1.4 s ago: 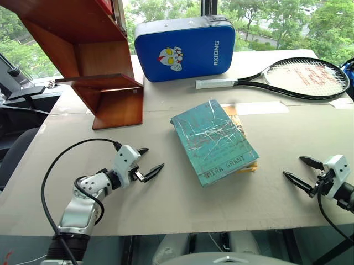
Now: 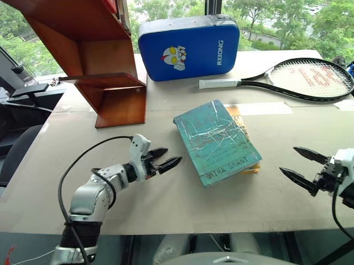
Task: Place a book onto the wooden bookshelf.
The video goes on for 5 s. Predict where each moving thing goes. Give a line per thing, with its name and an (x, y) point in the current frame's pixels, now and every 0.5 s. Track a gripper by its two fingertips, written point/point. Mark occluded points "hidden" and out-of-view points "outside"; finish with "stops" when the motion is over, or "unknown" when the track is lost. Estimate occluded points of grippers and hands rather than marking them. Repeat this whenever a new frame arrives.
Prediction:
teal book: (217, 142) (215, 131) (212, 117) (208, 85) (165, 43) (105, 56) (95, 63) stops
left gripper: (182, 157)/(168, 149) (192, 144)/(184, 142) (197, 133)/(192, 134) (192, 104)/(190, 105) (152, 50)/(149, 46) (96, 59)/(94, 54) (80, 67)/(73, 58) (79, 81)/(56, 57) (130, 102)/(118, 98) (179, 81)/(173, 81) (174, 65)/(153, 63)
right gripper: (279, 167)/(293, 147) (291, 170)/(302, 145) (300, 165)/(311, 138) (307, 146)/(318, 118) (304, 97)/(313, 72) (298, 77)/(300, 55) (295, 80)/(297, 59) (294, 82)/(296, 63) (291, 88)/(294, 69) (301, 89)/(306, 69) (306, 92)/(305, 70)

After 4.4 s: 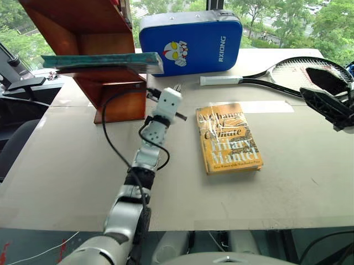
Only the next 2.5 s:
left gripper: (180, 84)/(177, 84) (175, 68)/(157, 67) (179, 79)/(156, 74) (180, 112)/(158, 106) (164, 138)/(152, 135) (157, 151)/(146, 146)
right gripper: (300, 89)/(306, 68) (305, 92)/(305, 70) (304, 94)/(303, 72) (296, 103)/(299, 82) (284, 131)/(290, 113) (277, 157)/(287, 139)

